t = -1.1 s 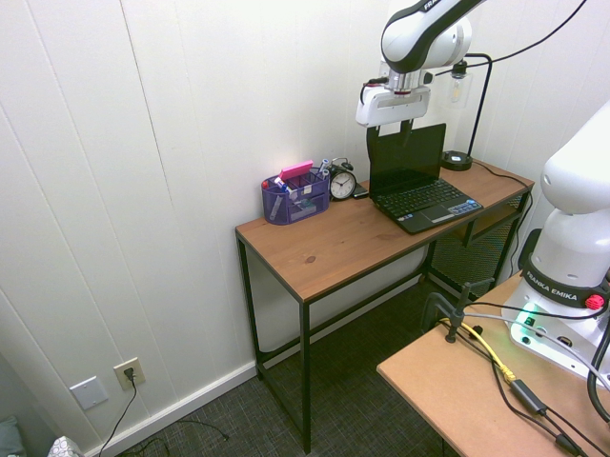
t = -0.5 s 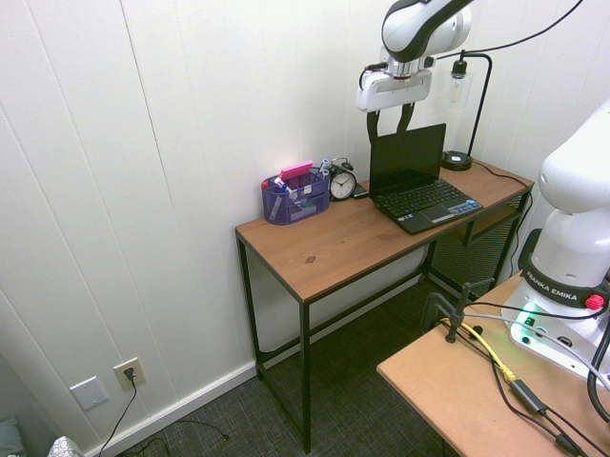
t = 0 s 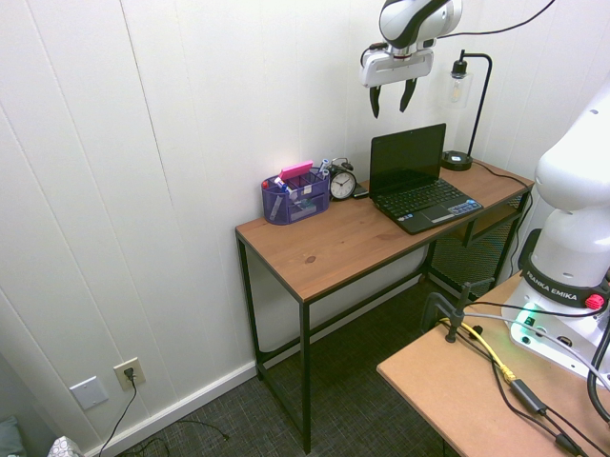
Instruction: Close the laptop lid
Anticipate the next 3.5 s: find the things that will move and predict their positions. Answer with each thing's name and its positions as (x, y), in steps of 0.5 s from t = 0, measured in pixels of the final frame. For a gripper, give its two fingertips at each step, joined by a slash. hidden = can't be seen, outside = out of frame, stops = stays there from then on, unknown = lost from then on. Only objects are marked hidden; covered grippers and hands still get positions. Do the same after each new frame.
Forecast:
black laptop: (418, 181) (418, 181) (418, 181) (418, 181) (421, 186) (424, 193) (427, 200) (428, 202)
robot gripper: (376, 118)/(401, 112) (385, 120)/(405, 116) (389, 127)/(400, 125) (391, 134)/(395, 134) (401, 149)/(403, 149) (412, 166)/(414, 166) (423, 183)/(425, 183) (425, 196)/(428, 196)

